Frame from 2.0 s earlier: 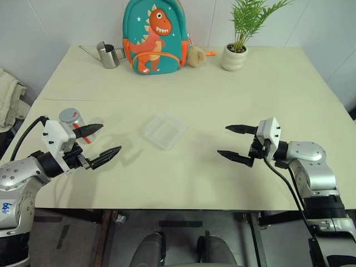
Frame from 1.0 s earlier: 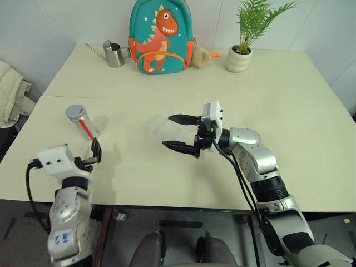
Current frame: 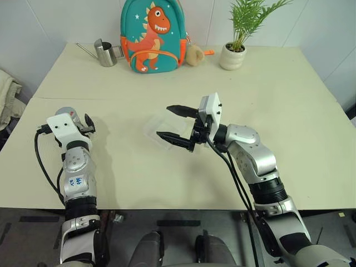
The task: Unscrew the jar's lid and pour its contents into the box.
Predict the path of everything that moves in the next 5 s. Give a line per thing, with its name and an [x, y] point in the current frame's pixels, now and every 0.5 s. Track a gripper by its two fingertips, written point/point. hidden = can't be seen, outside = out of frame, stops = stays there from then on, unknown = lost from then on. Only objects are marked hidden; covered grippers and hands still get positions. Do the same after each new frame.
silver jar with red stripe: [76, 127] [95, 119] [130, 128] [146, 132] [148, 132] [150, 136] [146, 138] [145, 137] [146, 135] [144, 133] [144, 132]
grey lid with red mark: [66, 115] [88, 106] [125, 110] [142, 115] [145, 115] [146, 118] [141, 122] [142, 120] [142, 118] stops
left gripper: [59, 120]/[86, 113] [85, 110]/[108, 111] [132, 116]/[146, 125] [148, 122]/[160, 132] [151, 121]/[164, 131] [159, 127]/[169, 139] [155, 129]/[164, 141] [154, 127]/[163, 139] [154, 126]/[163, 137] stops
right gripper: [166, 107]/[156, 132] [172, 103]/[160, 126] [155, 91]/[142, 114] [139, 98]/[127, 120] [139, 101]/[130, 117] [132, 105]/[135, 128] [147, 90]/[147, 117] [134, 98]/[131, 128] [132, 99]/[128, 129] [140, 97]/[138, 127] [167, 88]/[161, 114]

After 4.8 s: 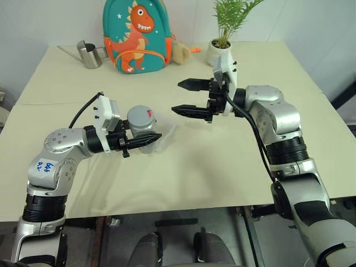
silver jar with red stripe: [144, 132] [145, 132] [147, 133] [146, 132] [146, 133] [146, 135] [146, 135] [146, 136] [142, 133] [130, 128] [126, 121]
grey lid with red mark: [141, 116] [142, 116] [143, 116] [142, 115] [142, 117] [143, 119] [143, 119] [143, 119] [161, 106] [201, 118] [218, 126]
left gripper: [152, 123]/[162, 135] [153, 123]/[163, 135] [155, 124]/[164, 135] [154, 122]/[164, 134] [156, 122]/[164, 135] [159, 124]/[165, 138] [159, 124]/[165, 138] [158, 125]/[165, 138] [154, 123]/[160, 136] [143, 117]/[150, 130] [138, 113]/[144, 120]
right gripper: [177, 84]/[171, 108] [151, 95]/[147, 123] [134, 99]/[131, 129] [144, 96]/[141, 125] [165, 93]/[162, 120] [152, 100]/[150, 128] [137, 105]/[135, 132] [133, 106]/[130, 127] [153, 96]/[149, 111] [199, 109]/[190, 119] [215, 118]/[205, 128]

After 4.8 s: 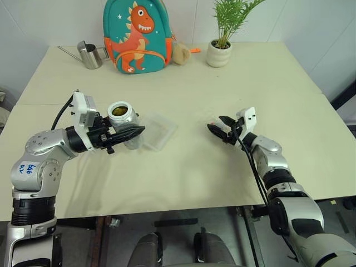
silver jar with red stripe: [126, 126] [127, 115] [128, 104] [143, 98] [145, 91] [131, 115] [117, 107] [119, 100] [139, 90] [128, 90] [86, 106]
left gripper: [139, 115]/[146, 127] [137, 111]/[142, 110] [136, 106]/[139, 92] [154, 104]/[158, 94] [157, 100]/[162, 90] [140, 117]/[143, 102] [112, 100]/[130, 106] [119, 94]/[132, 99] [151, 96]/[155, 85] [137, 94]/[144, 87] [78, 99]/[96, 105]
right gripper: [219, 117]/[207, 125] [211, 120]/[201, 134] [202, 122]/[196, 144] [200, 123]/[193, 145] [198, 122]/[190, 144] [197, 122]/[189, 143] [197, 123]/[189, 143] [195, 122]/[187, 143] stops

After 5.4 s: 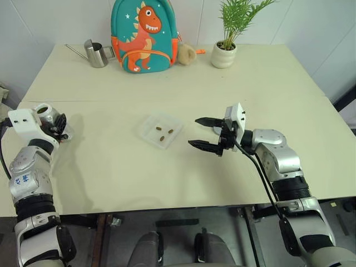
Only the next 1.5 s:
silver jar with red stripe: [55, 122] [50, 130] [50, 132] [55, 129]
left gripper: [42, 115]/[63, 113] [40, 126]/[66, 127] [47, 142]/[76, 152] [66, 150]/[89, 168]
right gripper: [195, 120]/[187, 141] [195, 120]/[188, 142] [197, 121]/[191, 144] [200, 122]/[195, 145]

